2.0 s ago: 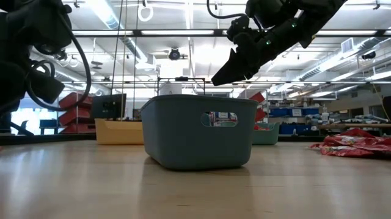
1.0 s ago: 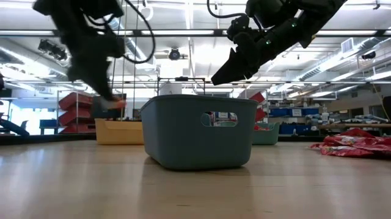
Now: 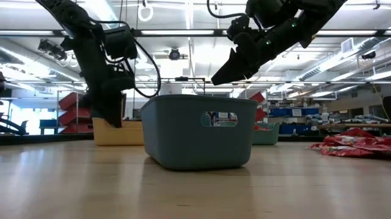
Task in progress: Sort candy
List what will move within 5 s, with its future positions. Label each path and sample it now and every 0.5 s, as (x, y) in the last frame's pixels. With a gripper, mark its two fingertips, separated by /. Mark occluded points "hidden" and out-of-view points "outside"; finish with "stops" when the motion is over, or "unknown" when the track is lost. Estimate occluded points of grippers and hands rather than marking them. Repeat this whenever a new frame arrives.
orange candy pack: hidden hidden hidden hidden hidden hidden hidden hidden (46, 127) (117, 116) hidden
robot's left gripper: (116, 127)/(118, 127) (129, 103)/(132, 102) (81, 92)/(81, 92) outside outside outside outside outside (43, 116)/(43, 116) (125, 102)/(125, 102) (137, 124)/(137, 124)

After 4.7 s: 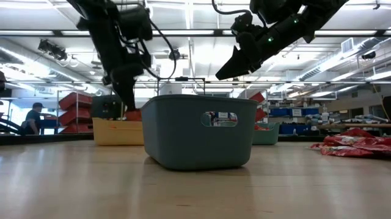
orange candy pack: hidden hidden hidden hidden hidden hidden hidden hidden hidden (105, 88) (128, 98)
robot's left gripper: (133, 110)/(133, 110) (135, 125)/(135, 126) (142, 98)/(142, 98) (115, 71)/(115, 71) (4, 73)/(4, 73) outside outside outside outside (49, 104)/(48, 104) (131, 101)/(131, 100)
robot's right gripper: (217, 76)/(219, 78) (217, 77)/(219, 78) (217, 76)/(219, 78) (202, 78)/(204, 79) (191, 78)/(191, 78) (190, 79)/(191, 79) (189, 78)/(190, 79) (189, 78)/(190, 79) (190, 78)/(191, 79) (191, 72)/(192, 73) (193, 70)/(193, 71)

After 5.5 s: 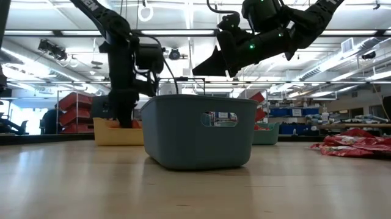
orange candy pack: hidden hidden hidden hidden hidden hidden hidden (3, 139) (73, 106) (120, 107) (126, 127)
robot's left gripper: (126, 132)/(126, 132) (144, 117)/(144, 118) (129, 93)/(129, 93) (79, 73)/(79, 73) outside outside outside outside (81, 104)/(81, 104) (126, 103)/(126, 103) (136, 127)/(136, 127)

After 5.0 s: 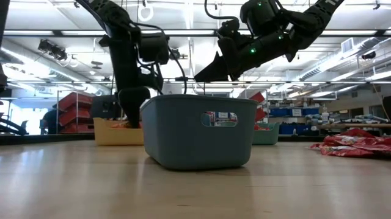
orange and white candy pack: hidden hidden hidden hidden hidden hidden hidden (39, 132) (119, 111) (114, 120) (112, 121)
robot's left gripper: (136, 127)/(136, 127) (147, 109)/(147, 110) (112, 91)/(112, 91) (12, 98)/(12, 98) outside outside outside (49, 122)/(47, 123) (124, 107)/(124, 107) (108, 121)/(108, 121) (117, 113)/(116, 115)

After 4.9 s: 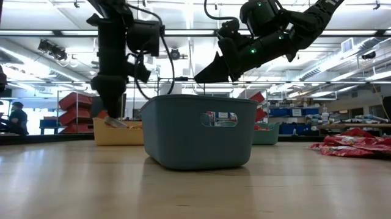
orange candy pack: hidden hidden hidden hidden hidden hidden hidden hidden (130, 103) (139, 116) (136, 122)
robot's left gripper: (114, 115)/(113, 117) (106, 104)/(105, 105) (59, 93)/(59, 93) outside outside outside outside (52, 120)/(52, 120) (138, 101)/(138, 101) (147, 114)/(147, 114) (136, 121)/(136, 121)
robot's right gripper: (195, 79)/(197, 80) (195, 79)/(197, 80) (193, 75)/(194, 76) (188, 62)/(188, 63) (187, 56)/(188, 59) (188, 56)/(188, 61) (188, 58)/(189, 62) (190, 65)/(191, 68) (191, 69)/(193, 71) stops

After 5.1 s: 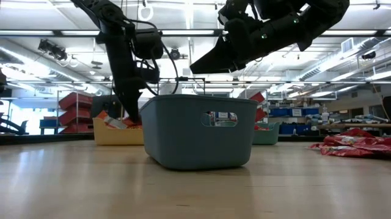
orange candy pack: hidden hidden hidden hidden hidden hidden hidden hidden (55, 106) (110, 112) (144, 116)
robot's left gripper: (135, 120)/(135, 121) (132, 102)/(132, 102) (82, 89)/(81, 89) outside outside outside outside outside (57, 109)/(57, 109) (149, 93)/(149, 93) (152, 119)/(152, 119)
robot's right gripper: (191, 69)/(193, 71) (191, 69)/(194, 72) (189, 61)/(191, 64) (189, 62)/(191, 65) (189, 62)/(192, 66) (190, 64)/(192, 69) (190, 66)/(193, 70) (191, 67)/(193, 71) (200, 75)/(202, 76) (220, 84)/(223, 83) (234, 94)/(236, 93)

